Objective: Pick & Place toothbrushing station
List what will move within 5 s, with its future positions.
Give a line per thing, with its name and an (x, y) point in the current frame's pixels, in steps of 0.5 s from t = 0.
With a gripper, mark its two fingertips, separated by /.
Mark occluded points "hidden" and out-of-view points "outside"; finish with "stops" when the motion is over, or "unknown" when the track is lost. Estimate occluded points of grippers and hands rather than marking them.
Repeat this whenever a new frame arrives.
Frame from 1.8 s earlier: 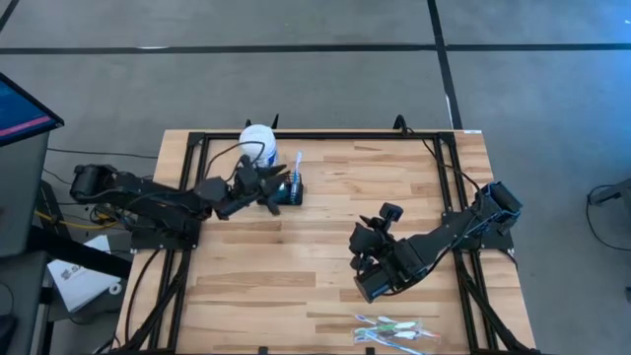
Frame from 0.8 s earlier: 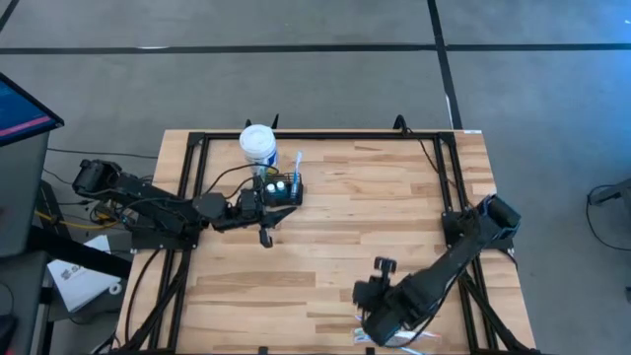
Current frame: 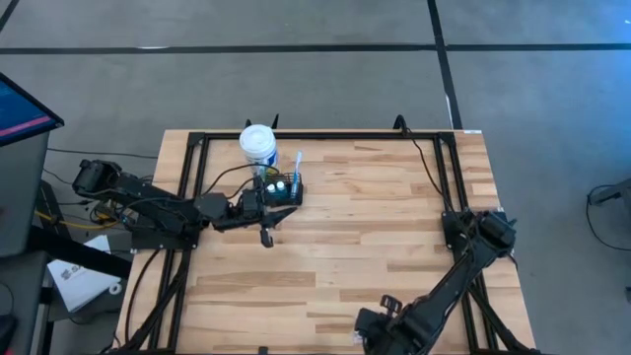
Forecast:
purple and white toothbrush: hidden (385, 327) (385, 327) (386, 323) (389, 319) stops
green toothbrush: (387, 327) (387, 327) (387, 327) (388, 321) (389, 316) stops
robot's right gripper: (368, 340)/(370, 333) (379, 350)/(381, 345) (377, 346)/(380, 340) (377, 338)/(378, 337) (379, 333)/(379, 333) (377, 332)/(377, 332) (376, 336)/(378, 330) (375, 333)/(378, 327) (377, 331)/(378, 327) (376, 328)/(376, 327) (363, 312)/(363, 312)

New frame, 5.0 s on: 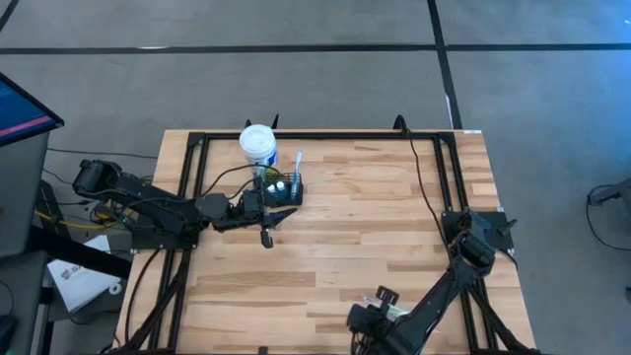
light blue toothbrush: hidden (363, 294) (354, 280) (346, 266) (337, 252) (321, 251) (308, 252) (299, 260) (296, 260) (300, 249) (305, 238)
robot's left gripper: (296, 203)/(297, 209) (296, 203)/(297, 209) (296, 203)/(297, 209) (297, 209)/(297, 215) (297, 209)/(297, 215) (297, 213)/(297, 220) stops
robot's right gripper: (363, 312)/(363, 312) (344, 284)/(344, 284) (336, 264)/(336, 263) (333, 253)/(333, 253) (322, 247)/(322, 247) (311, 243)/(311, 243) (294, 241)/(294, 241) (279, 248)/(279, 248) (275, 286)/(275, 286) (298, 266)/(298, 266) (301, 238)/(301, 238)

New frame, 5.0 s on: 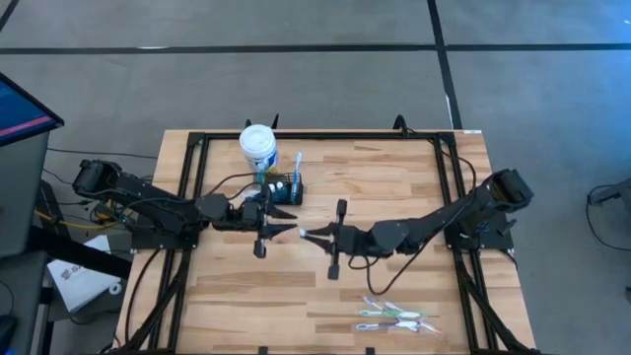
light blue toothbrush: (305, 238) (302, 235) (300, 232) (300, 229) (300, 227) (300, 225) (296, 213) (289, 194) (287, 182) (292, 176) (296, 177)
robot's left gripper: (297, 218)/(297, 224) (297, 225)/(295, 232) (296, 224)/(294, 234) (302, 222)/(300, 234) (308, 221)/(307, 230) (308, 224)/(308, 226) (309, 217)/(309, 218) (294, 190)/(294, 191) (291, 175)/(292, 176) (297, 167)/(298, 168) (300, 168)/(301, 169)
robot's right gripper: (301, 238)/(301, 238) (298, 233)/(298, 232) (297, 231)/(297, 230) (296, 229)/(296, 228) (296, 229)/(296, 228) (296, 231)/(297, 227) (297, 232)/(299, 221) stops

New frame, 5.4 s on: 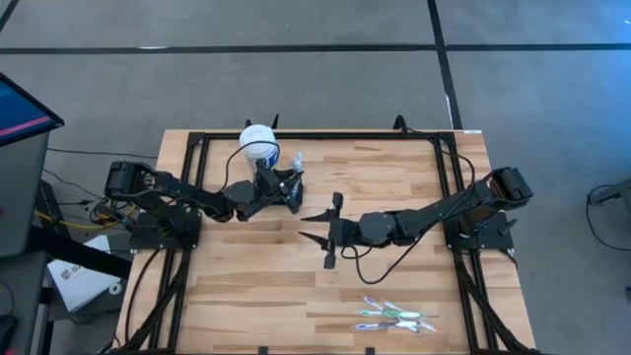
robot's left gripper: (300, 169)/(302, 172) (301, 171)/(303, 174) (301, 171)/(303, 174) (301, 173)/(304, 176) (300, 173)/(305, 180) (295, 169)/(299, 176) (296, 192)/(300, 200) (297, 202)/(300, 211) stops
robot's right gripper: (299, 233)/(301, 221) (299, 233)/(301, 221) (299, 233)/(301, 221) (299, 233)/(301, 221) (299, 233)/(301, 221) (299, 234)/(301, 223) (312, 253)/(313, 243) (351, 275)/(353, 266) (369, 296)/(372, 288) (371, 298)/(374, 290) (372, 305)/(375, 297)

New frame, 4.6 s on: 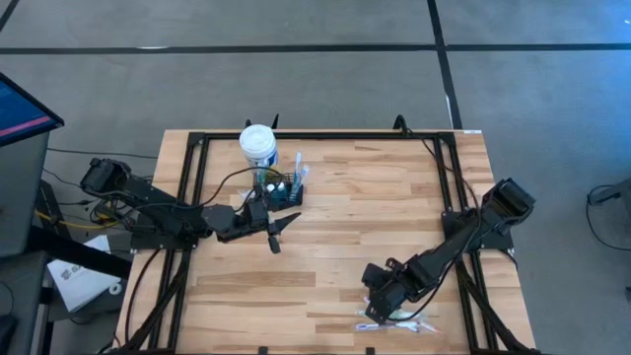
purple and white toothbrush: (389, 315) (389, 315) (389, 315) (389, 315) hidden hidden (355, 260) (343, 244) (321, 227) (311, 208) (300, 190)
green toothbrush: (390, 315) (390, 315) (390, 315) (388, 314) (376, 310) (373, 309) stops
dark blue and white toothbrush: (387, 325) (387, 325) (387, 325) (386, 324) (377, 319) stops
robot's right gripper: (370, 299)/(374, 291) (371, 305)/(374, 297) (370, 305)/(374, 297) (371, 302)/(373, 298) (356, 289)/(356, 289) (348, 272)/(348, 272) (344, 248)/(344, 248) (333, 234)/(333, 234) (315, 220)/(315, 220) (305, 199)/(305, 199) (299, 178)/(299, 178)

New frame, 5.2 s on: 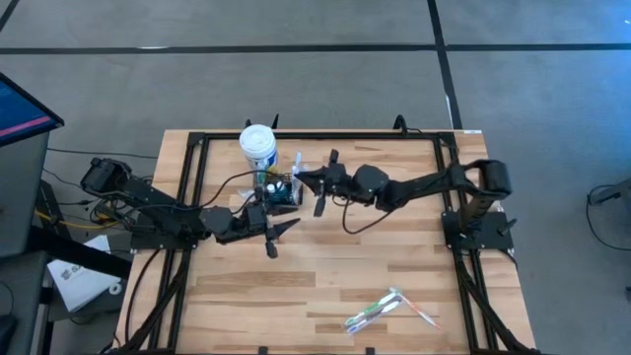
robot's right gripper: (295, 174)/(295, 174) (295, 164)/(295, 164) (293, 162)/(293, 162) (289, 165)/(289, 165) (290, 172)/(290, 172) (291, 176)/(291, 176) (293, 180)/(293, 180) (292, 184)/(293, 180) (291, 186)/(294, 178) (302, 182)/(305, 174) (329, 208)/(331, 201)

